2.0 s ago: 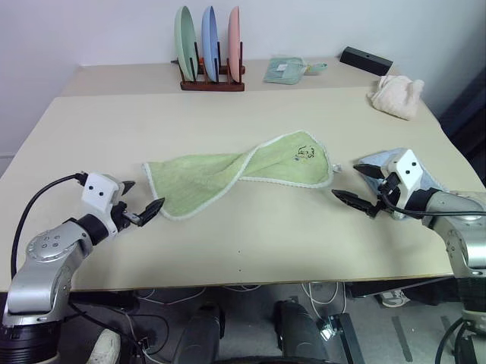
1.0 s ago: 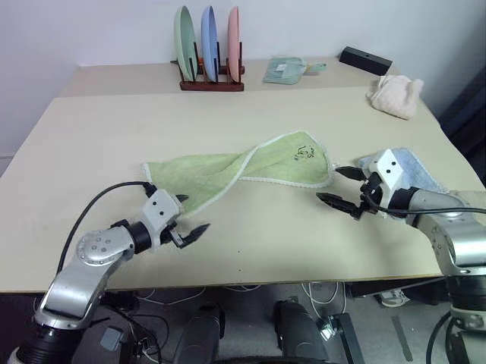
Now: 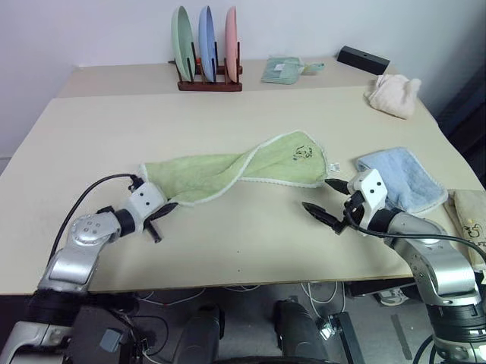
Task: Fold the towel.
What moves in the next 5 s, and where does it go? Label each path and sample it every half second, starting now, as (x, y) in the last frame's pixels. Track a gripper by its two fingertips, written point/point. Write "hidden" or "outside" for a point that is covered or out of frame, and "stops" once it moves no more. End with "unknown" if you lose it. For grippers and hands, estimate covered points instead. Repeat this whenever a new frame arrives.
green towel: (237, 168) (204, 189) (201, 188) (201, 188) (226, 206) (231, 203) (236, 200) (258, 179) (235, 157) (229, 180) (232, 180)
left gripper: (174, 201)/(178, 203) (116, 227)/(121, 230) (137, 223)/(141, 226) (140, 222)/(144, 226) (150, 217)/(155, 220) (153, 212)/(158, 216) (157, 207)/(162, 210) (158, 164)/(163, 167) (141, 157)/(145, 159) (136, 196)/(140, 199) (143, 191)/(147, 194)
right gripper: (324, 180)/(301, 202) (326, 136)/(304, 163) (292, 151)/(273, 158) (285, 162)/(281, 165) (312, 202)/(308, 214) (314, 186)/(309, 201) (315, 176)/(311, 184) (328, 137)/(326, 140) (319, 144)/(317, 148) (316, 192)/(313, 203) (319, 199)/(314, 221)

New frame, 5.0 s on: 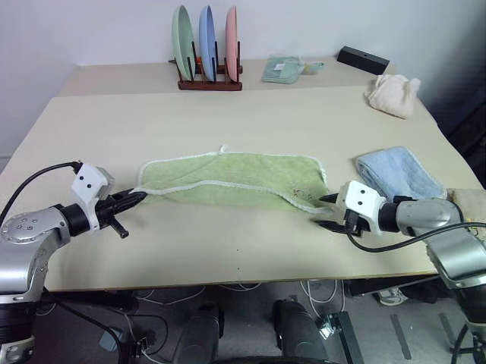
green towel: (232, 180) (232, 179) (228, 156) (231, 175) (235, 202) (235, 202) stops
left gripper: (143, 191)/(147, 194) (147, 189)/(152, 191) (136, 165)/(140, 167) (134, 189)/(137, 192) (134, 199)/(137, 202) (140, 201)/(144, 204) (130, 194)/(147, 206) (110, 170)/(131, 177) (128, 154)/(149, 164) (180, 178)/(196, 194) (221, 200)/(233, 220)
right gripper: (319, 199)/(314, 221) (323, 192)/(320, 197) (325, 163)/(322, 168) (334, 185)/(331, 190) (342, 191)/(339, 199) (324, 178)/(320, 184) (327, 168)/(319, 196) (345, 164)/(328, 190) (348, 181)/(328, 200) (338, 189)/(330, 200) (334, 196)/(335, 199)

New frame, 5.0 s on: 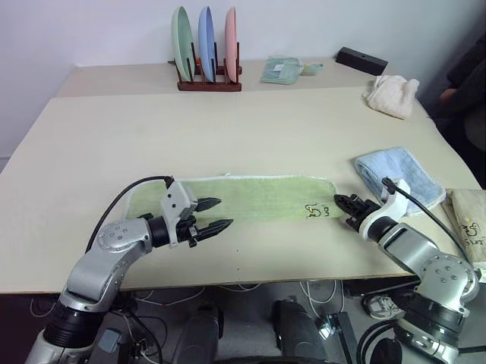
green towel: (234, 199) (270, 195) (258, 198) (247, 200) (246, 199) (246, 200) (247, 200) (251, 200) (208, 197) (219, 196) (230, 199)
left gripper: (221, 200)/(233, 220) (219, 193)/(232, 211) (217, 189)/(230, 208) (217, 190)/(230, 209) (219, 190)/(232, 208) (196, 204)/(212, 218) (163, 232)/(187, 225) (185, 199)/(188, 199) (129, 177)/(132, 177) (205, 188)/(210, 190) (252, 207)/(259, 214)
right gripper: (334, 196)/(335, 199) (360, 168)/(361, 172) (305, 178)/(303, 182) (267, 191)/(263, 195) (291, 173)/(289, 175) (280, 193)/(276, 199) (279, 162)/(263, 195) (265, 178)/(251, 213) (268, 186)/(256, 221) (272, 185)/(259, 219) (285, 184)/(271, 217)

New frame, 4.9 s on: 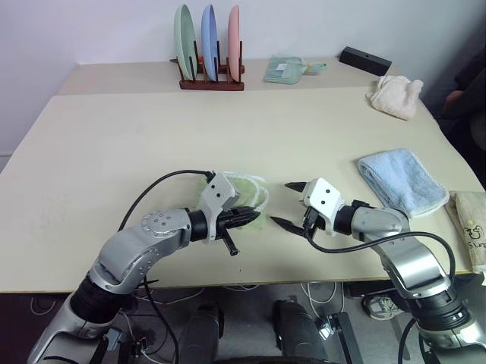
green towel: (231, 199) (229, 199) (228, 199) (228, 200) (227, 199) (229, 199) (234, 200) (131, 177) (79, 169) (90, 167) (79, 170)
left gripper: (255, 209)/(260, 213) (239, 198)/(256, 217) (197, 177)/(200, 179) (220, 191)/(224, 193) (210, 191)/(215, 193) (214, 195)/(221, 194) (217, 197)/(223, 196) (117, 177)/(121, 178) (75, 171)/(78, 171) (36, 136)/(77, 128) (181, 167)/(208, 184)
right gripper: (284, 184)/(270, 217) (289, 185)/(274, 217) (285, 184)/(283, 187) (242, 194)/(238, 199) (255, 188)/(247, 203) (261, 183)/(249, 212) (265, 182)/(251, 217) (266, 182)/(251, 218) (265, 184)/(251, 220) (275, 186)/(261, 221) (328, 181)/(307, 208)

